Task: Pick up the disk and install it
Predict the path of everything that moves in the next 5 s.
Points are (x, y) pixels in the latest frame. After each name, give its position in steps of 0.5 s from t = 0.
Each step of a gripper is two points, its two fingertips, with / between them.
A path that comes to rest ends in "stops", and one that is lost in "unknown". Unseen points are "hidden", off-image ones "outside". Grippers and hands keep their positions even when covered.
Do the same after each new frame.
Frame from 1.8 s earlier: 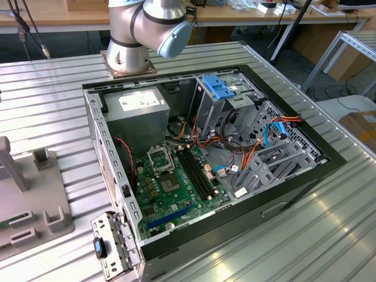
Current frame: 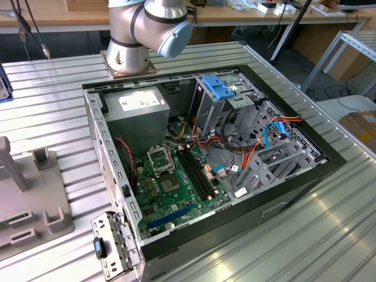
hard disk in blue caddy: (5, 86) (6, 83) (6, 80) (8, 77) (9, 74) (10, 71) (10, 69) (11, 66) (11, 64) (12, 63) (13, 61)

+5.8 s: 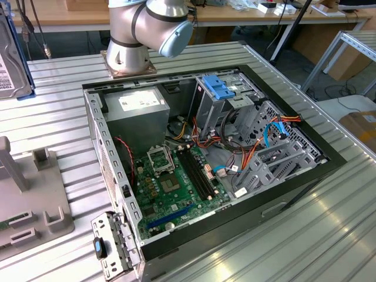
hard disk in blue caddy: (13, 59) (15, 56) (17, 54) (21, 52) (28, 49) (36, 48) (43, 47) (49, 47) (55, 46) (59, 45) (66, 44)
black robot gripper: outside outside outside outside outside outside (12, 23)/(16, 17) (20, 23)/(24, 17) (28, 22)/(32, 16) (34, 22)/(37, 16) (41, 22)/(44, 16)

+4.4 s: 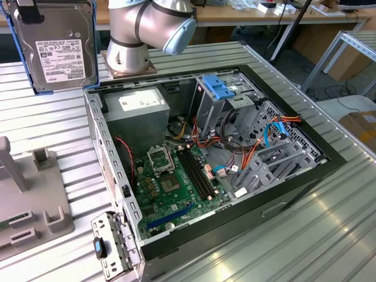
hard disk in blue caddy: (58, 45) (64, 45) (70, 44) (73, 43) (78, 43) (81, 42) (86, 42) (91, 42) (97, 41) (107, 40) (111, 40)
black robot gripper: (32, 22)/(36, 16) (40, 22)/(43, 16) (47, 22)/(49, 16) (51, 22)/(53, 16) (57, 22)/(58, 16) (60, 21)/(62, 15) (65, 21)/(67, 15) (72, 21)/(73, 15) (78, 21)/(79, 15) (90, 20)/(90, 14) (94, 20)/(95, 14)

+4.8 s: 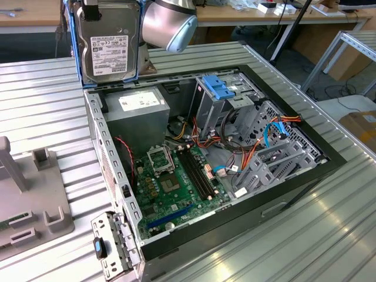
hard disk in blue caddy: (109, 40) (113, 40) (117, 39) (120, 39) (121, 39) (123, 39) (124, 39) stops
black robot gripper: (92, 20)/(93, 14) (98, 20)/(98, 14) (102, 19)/(102, 14) (106, 19)/(106, 14) (107, 19)/(107, 14) (109, 19)/(108, 14) (110, 19)/(109, 14) (111, 19)/(110, 14) stops

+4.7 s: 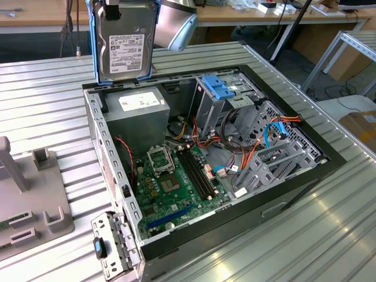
hard disk in blue caddy: (126, 39) (127, 39) (128, 39) (129, 39) (131, 38) (138, 38) (148, 39) (154, 46) (162, 59) (166, 64) (167, 66)
black robot gripper: (113, 19)/(112, 14) (113, 19)/(113, 14) (114, 19)/(114, 14) (116, 19)/(115, 13) (118, 19)/(117, 13) (127, 19)/(125, 13) (138, 21)/(136, 15) (145, 28)/(143, 22) (154, 41)/(151, 34) (158, 47)/(155, 40) (160, 49)/(156, 42)

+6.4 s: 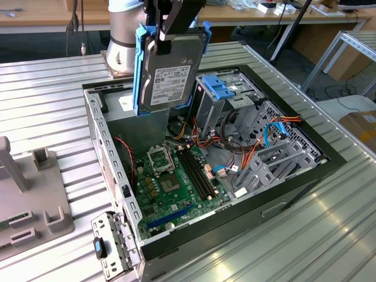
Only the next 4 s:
hard disk in blue caddy: (170, 69) (173, 73) (180, 83) (186, 90) (192, 95) (201, 94) (210, 92) (220, 90) (225, 89)
black robot gripper: (163, 53)/(160, 46) (167, 57)/(163, 49) (175, 68)/(171, 60) (182, 77)/(177, 68) (189, 83)/(184, 74) (201, 81)/(195, 72) (212, 79)/(206, 71) (223, 77)/(217, 69) (230, 76)/(224, 68)

